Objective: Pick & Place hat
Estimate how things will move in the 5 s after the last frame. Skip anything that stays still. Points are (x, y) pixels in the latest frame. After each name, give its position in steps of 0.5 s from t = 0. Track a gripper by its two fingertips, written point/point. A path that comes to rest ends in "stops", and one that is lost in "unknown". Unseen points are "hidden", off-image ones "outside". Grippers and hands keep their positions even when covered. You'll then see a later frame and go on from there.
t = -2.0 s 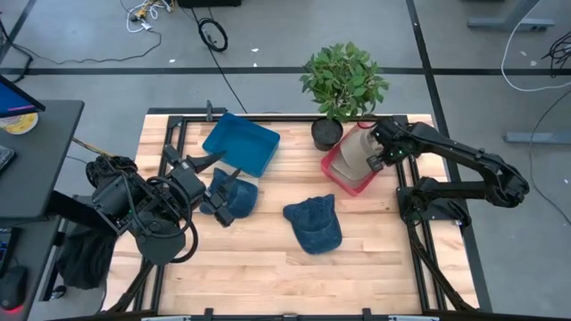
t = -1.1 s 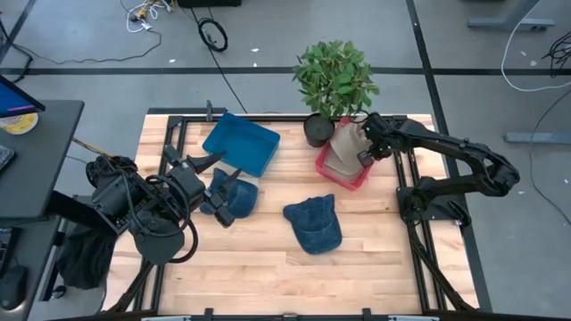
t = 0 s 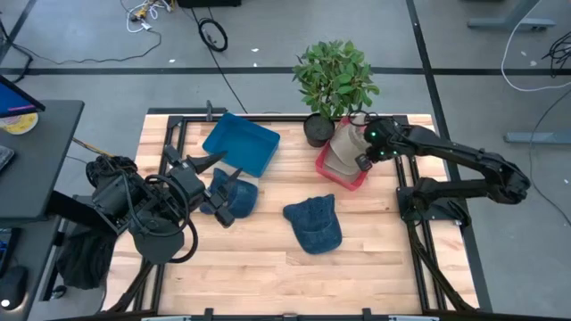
robot's left gripper: (228, 152)/(242, 167) (229, 152)/(243, 168) (232, 157)/(245, 174) (236, 162)/(247, 179) (239, 166)/(249, 184) stops
robot's right gripper: (367, 154)/(367, 154) (366, 164)/(366, 164) (376, 165)/(376, 165) (352, 165)/(352, 165) (341, 185)/(341, 185) (338, 207)/(338, 207) (333, 241)/(333, 241) (327, 254)/(327, 254) (322, 273)/(322, 272) (343, 242)/(343, 242) (340, 249)/(340, 243)

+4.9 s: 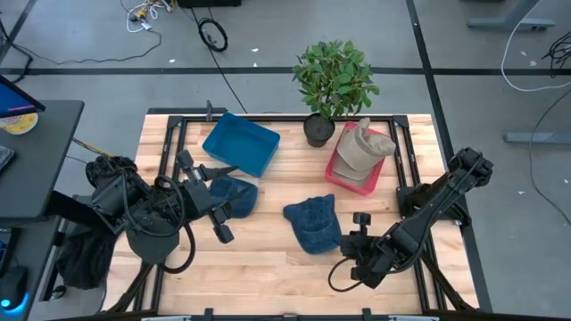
blue denim cap: (314, 223) (314, 223) (314, 223) (310, 216) (304, 205) (292, 204) (282, 205) (288, 194) (302, 176) (312, 160) (320, 162)
robot's left gripper: (241, 167)/(251, 186) (241, 164)/(252, 182) (242, 164)/(252, 182) (242, 164)/(252, 182) (248, 166)/(257, 185) (252, 163)/(261, 182) (252, 163)/(261, 181) (242, 162)/(251, 179) (229, 162)/(238, 177) (245, 166)/(255, 180) (266, 152)/(276, 168)
robot's right gripper: (342, 246)/(342, 243) (338, 262)/(337, 245) (333, 257)/(331, 243) (325, 247)/(326, 235) (318, 232)/(319, 223) (305, 222)/(305, 222) (301, 214)/(301, 214) (323, 196)/(323, 196) (358, 165)/(358, 165) (380, 147)/(380, 147) (382, 157)/(382, 157)

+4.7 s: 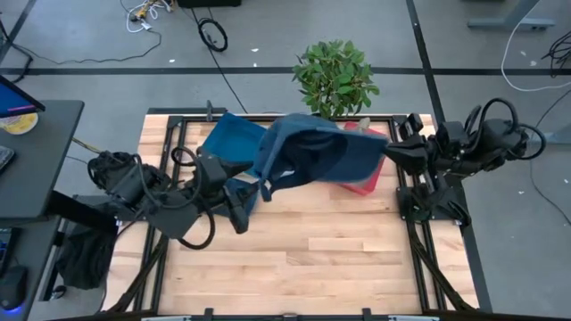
blue denim cap: (316, 154) (323, 168) (321, 183) (321, 185) (315, 182) (271, 173) (233, 162) (256, 151) (248, 146) (243, 142) (244, 141)
robot's left gripper: (256, 163)/(266, 178) (281, 151)/(289, 168) (285, 148)/(292, 167) (300, 159)/(302, 176) (297, 174)/(297, 174) (249, 156)/(249, 156) (245, 141)/(245, 141) (258, 123)/(258, 123) (250, 112)/(250, 112) (248, 106)/(248, 106) (255, 108)/(255, 108)
robot's right gripper: (383, 150)/(383, 150) (380, 165)/(380, 165) (387, 175)/(387, 175) (385, 175)/(385, 175) (384, 176)/(384, 176) (390, 183)/(381, 170) (385, 173)/(373, 152) (378, 178)/(368, 158) (371, 180)/(362, 160) (368, 178)/(360, 158) (366, 178)/(359, 158)

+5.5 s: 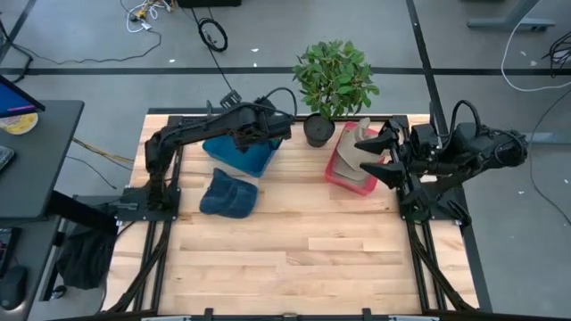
robot's left gripper: (247, 110)/(247, 110) (226, 115)/(226, 115) (218, 111)/(218, 112) (234, 138)/(235, 138) (261, 151)/(261, 151) (249, 139)/(250, 139) (233, 129)/(234, 130) (240, 128)/(244, 130) (245, 128)/(259, 137) (261, 125)/(274, 136) (269, 150)/(269, 151)
robot's right gripper: (362, 166)/(356, 146) (358, 156)/(354, 137) (356, 147)/(353, 130) stops

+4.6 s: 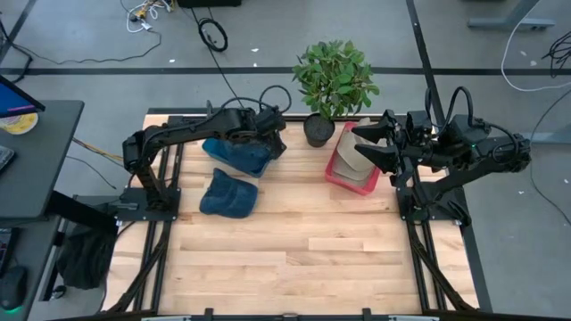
robot's left gripper: (264, 129)/(276, 140) (268, 150)/(268, 151) (251, 143)/(251, 143) (263, 142)/(263, 142) (266, 141)/(266, 141) (232, 146)/(232, 146) (254, 153)/(254, 153) (240, 154)/(240, 154) (232, 152)/(232, 152) (249, 139)/(249, 139) (253, 145)/(253, 145)
robot's right gripper: (356, 146)/(352, 130) (355, 147)/(352, 130) (353, 147)/(350, 130) (351, 139)/(350, 123) (350, 136)/(349, 121) (349, 138)/(348, 123) (349, 139)/(348, 124) (349, 138)/(348, 123) (346, 139)/(346, 124) (341, 141)/(341, 126) (341, 141)/(341, 126)

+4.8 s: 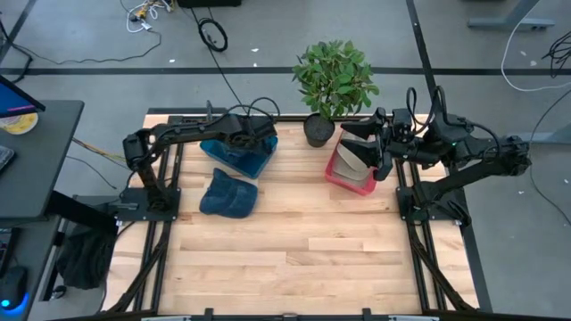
robot's left gripper: (251, 143)/(251, 143) (259, 148)/(259, 148) (262, 161)/(262, 161) (249, 145)/(249, 145) (245, 153)/(245, 153) (246, 153)/(246, 153) (263, 138)/(263, 138) (274, 158)/(274, 158) (281, 193)/(281, 193) (288, 200)/(289, 203) (285, 193)/(294, 203)
robot's right gripper: (341, 141)/(341, 126) (341, 141)/(341, 126) (341, 141)/(341, 126) (340, 136)/(341, 120) (339, 127)/(341, 113) (339, 126)/(342, 113) (340, 127)/(341, 114) (345, 128)/(341, 118) (361, 133)/(354, 124) (360, 137)/(359, 136) (378, 134)/(378, 134)

